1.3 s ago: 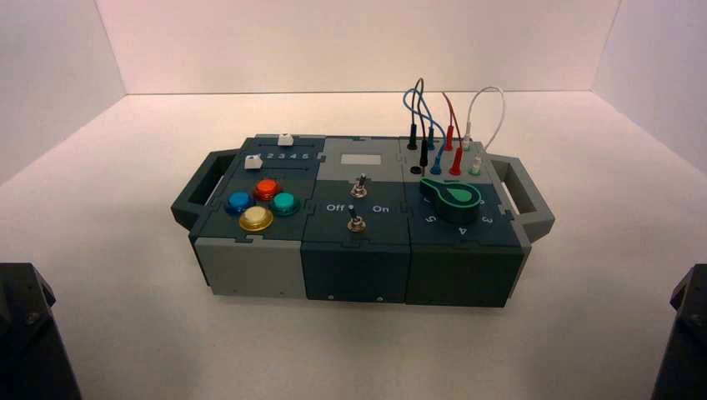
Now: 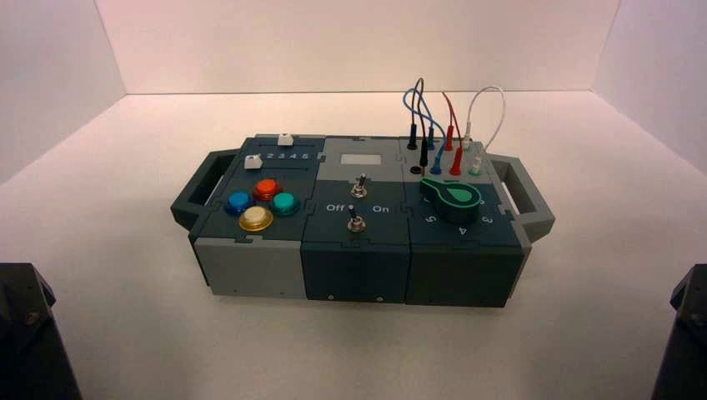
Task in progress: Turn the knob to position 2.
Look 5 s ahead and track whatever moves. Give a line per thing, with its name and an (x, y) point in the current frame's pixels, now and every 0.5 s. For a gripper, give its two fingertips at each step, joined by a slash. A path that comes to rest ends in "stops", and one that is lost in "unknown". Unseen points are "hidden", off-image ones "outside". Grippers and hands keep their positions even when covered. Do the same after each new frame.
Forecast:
robot's left gripper: outside outside outside outside (302, 5)/(302, 5) (292, 52)/(292, 52) (294, 50)/(295, 50) (296, 44)/(296, 44) (284, 33)/(284, 33) stops
robot's right gripper: outside outside outside outside (518, 27)/(518, 27) (509, 84)/(509, 83) (471, 131)/(472, 131) (441, 175)/(441, 175) (423, 179)/(424, 179) (419, 180)/(419, 180) (416, 153)/(416, 153)

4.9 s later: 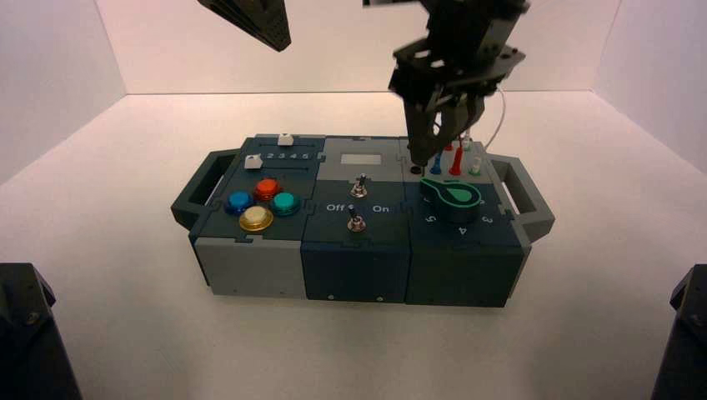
robot's left gripper: (282, 37)/(282, 37) (282, 38)/(282, 37) (282, 37)/(282, 37) (282, 37)/(282, 37) (282, 37)/(282, 37) (277, 43)/(277, 43) (277, 43)/(277, 43) (276, 44)/(276, 44) (278, 34)/(278, 34) (279, 12)/(279, 12) (278, 10)/(278, 10)
robot's right gripper: (417, 161)/(417, 161) (420, 164)/(421, 164) (416, 196)/(416, 196) (423, 193)/(424, 193) (433, 185)/(433, 184) (444, 182)/(445, 182) (459, 187)/(459, 187) (463, 154)/(463, 154) (501, 172)/(501, 172) (506, 196)/(507, 196) (494, 189)/(494, 189)

